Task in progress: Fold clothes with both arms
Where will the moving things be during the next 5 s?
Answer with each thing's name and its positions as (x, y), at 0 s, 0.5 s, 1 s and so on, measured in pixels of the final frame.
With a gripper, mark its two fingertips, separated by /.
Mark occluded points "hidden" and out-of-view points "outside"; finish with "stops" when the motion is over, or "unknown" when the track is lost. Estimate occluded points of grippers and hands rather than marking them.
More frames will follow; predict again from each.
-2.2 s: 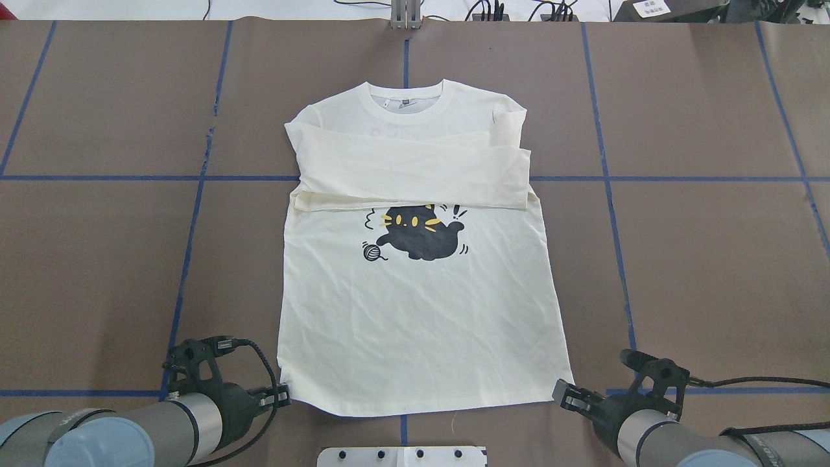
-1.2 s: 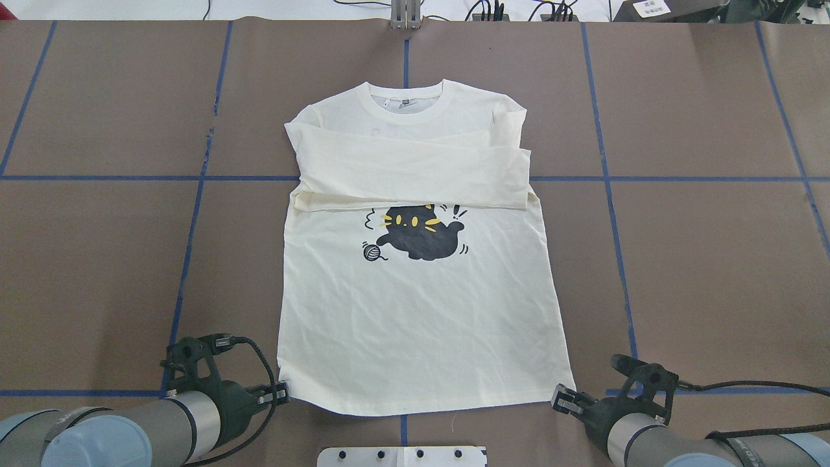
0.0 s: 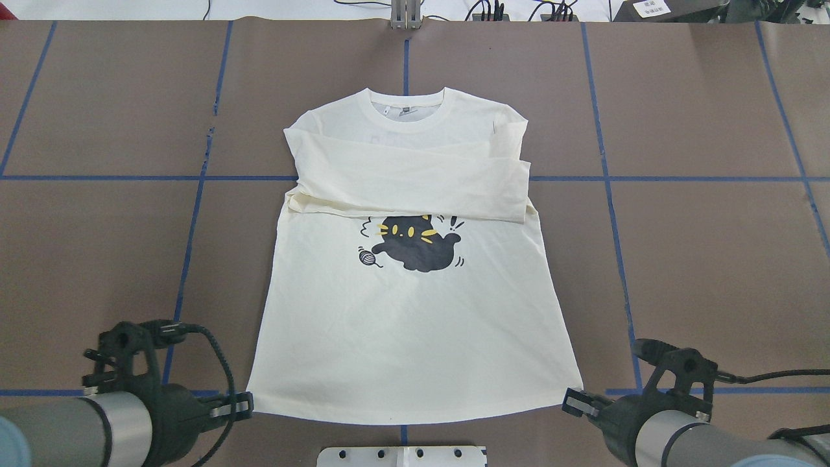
cream cat-print shirt: (411, 267) (396, 298) (392, 246) (392, 236) (390, 231) (390, 227) stops
robot's left gripper: (249, 401)/(250, 400) (194, 391)/(195, 391) (219, 251)/(220, 252) (236, 185)/(236, 185) (241, 156)/(241, 156) (248, 156)/(248, 156) (249, 159)/(250, 159) (245, 157)/(261, 158) (222, 186)/(269, 193) (223, 264)/(264, 267) (248, 302)/(276, 302)
robot's right gripper: (576, 395)/(577, 396) (598, 374)/(600, 375) (551, 265)/(552, 266) (521, 179)/(522, 179) (514, 142)/(515, 142) (516, 145)/(517, 145) (519, 148)/(520, 148) (506, 145)/(532, 150) (492, 138)/(539, 144) stops

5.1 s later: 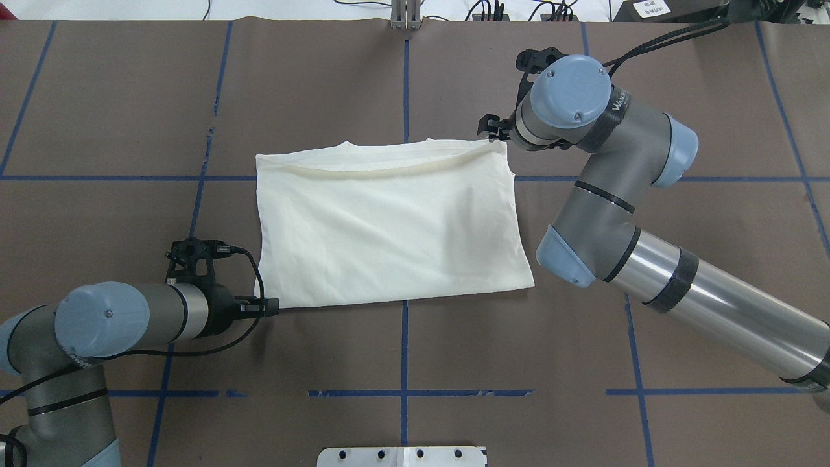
cream cat-print shirt: (390, 223) (390, 223) (390, 223) (388, 220) (365, 207) (344, 180) (337, 168) stops
robot's left gripper: (249, 304)/(277, 304) (255, 306)/(280, 306) (267, 306)/(269, 306) (258, 293)/(259, 293) (218, 213)/(219, 213) (228, 106)/(229, 106) (233, 72)/(241, 73) (207, 70)/(249, 79) stops
robot's right gripper: (493, 138)/(540, 144) (493, 138)/(540, 144) (493, 138)/(541, 145) (493, 137)/(540, 144) (492, 137)/(539, 143) (492, 136)/(539, 143) (483, 140)/(530, 148) (434, 160)/(478, 177) (407, 162)/(447, 180) (407, 163)/(439, 177) (404, 167)/(425, 175)

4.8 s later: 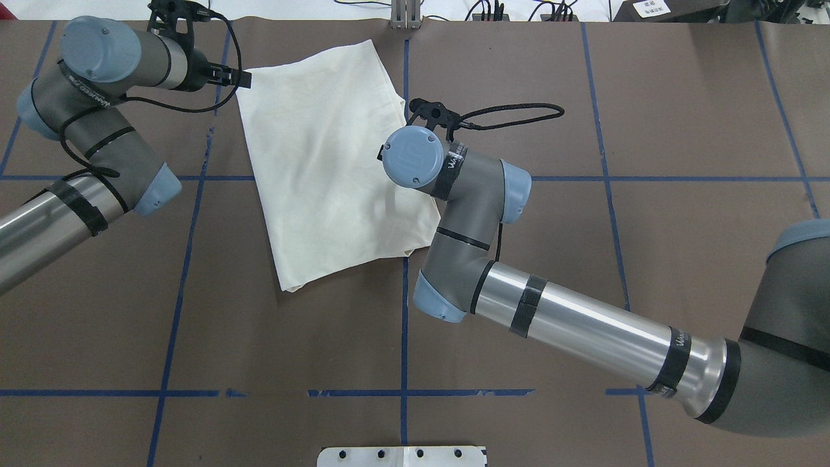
cream cat-print shirt: (336, 166) (336, 166) (340, 169) (388, 194) (413, 209) stops
robot's left gripper: (206, 74)/(248, 82) (206, 75)/(248, 83) (209, 77)/(251, 85) (221, 91)/(262, 98) (240, 119)/(281, 123) (268, 156)/(308, 155) (289, 249)/(329, 239) (315, 305)/(341, 295) (324, 319)/(343, 311) (335, 330)/(352, 323) (339, 329)/(348, 324)
robot's right gripper: (405, 165)/(431, 176) (410, 173)/(415, 175) (417, 177)/(419, 177) (463, 217)/(466, 217) (492, 241)/(494, 242) (476, 231)/(508, 237) (479, 229)/(529, 241) stops

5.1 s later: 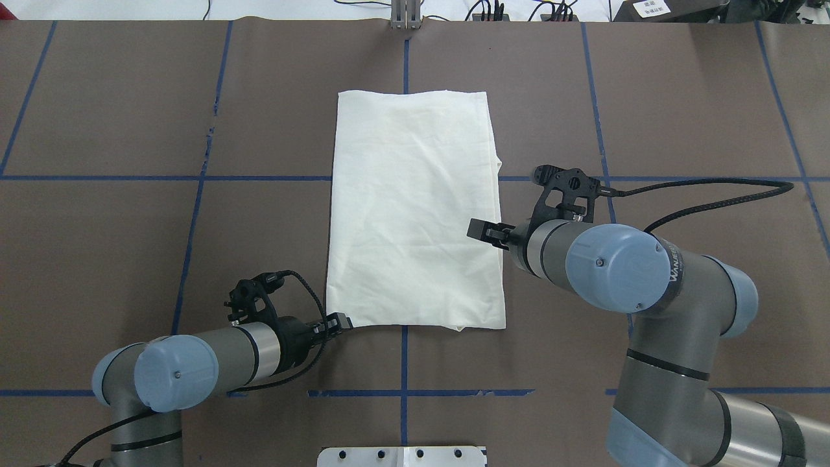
robot's right gripper: (480, 230)/(530, 243) (481, 230)/(530, 243) (481, 230)/(530, 243) (481, 230)/(531, 243) (480, 232)/(529, 247) (463, 263)/(506, 290) (455, 299)/(488, 324) (446, 301)/(477, 327) (438, 295)/(470, 323) (439, 291)/(471, 320) (434, 290)/(465, 318)

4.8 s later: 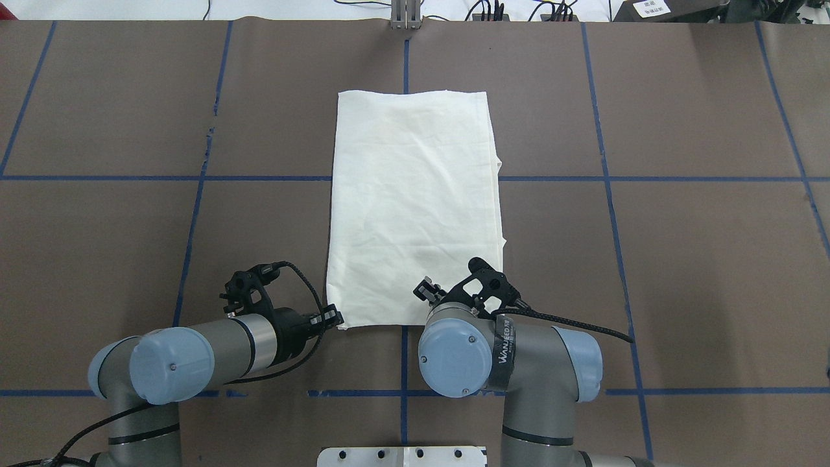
cream cat-print shirt: (415, 211) (415, 211) (415, 213) (416, 245) (418, 273) (421, 272) (421, 260) (422, 250) stops
robot's left gripper: (339, 318)/(341, 317) (339, 318)/(341, 317) (340, 318)/(341, 317) (341, 316)/(342, 315) (314, 336)/(315, 335) (330, 322)/(332, 321) (333, 265)/(335, 264) (333, 224)/(335, 224) (346, 202)/(347, 202) (349, 201)/(350, 201) (341, 205)/(368, 199)
robot's right gripper: (436, 291)/(468, 319) (435, 290)/(460, 314) (445, 289)/(448, 293) (446, 290)/(448, 292) (465, 348)/(468, 351) (467, 320)/(470, 322) (462, 267)/(465, 269) (456, 237)/(459, 239) (458, 218)/(461, 220) (461, 215)/(463, 217) (447, 201)/(471, 214)

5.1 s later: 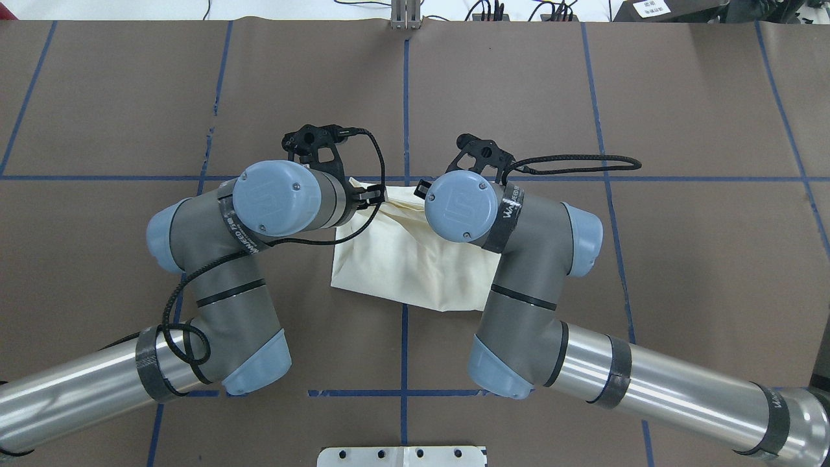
robot's left gripper: (337, 205)/(371, 200) (314, 206)/(363, 203) (312, 206)/(361, 203) (311, 207)/(360, 204) (316, 213)/(364, 211) (329, 232)/(371, 230) (347, 264)/(387, 264) (354, 278)/(394, 279) (356, 280)/(383, 281) (344, 259)/(383, 263) (340, 248)/(375, 257)
robot's right gripper: (443, 201)/(471, 214) (417, 221)/(465, 235) (430, 228)/(476, 235) (464, 174)/(508, 184) (483, 124)/(526, 139) (471, 119)/(514, 135) stops

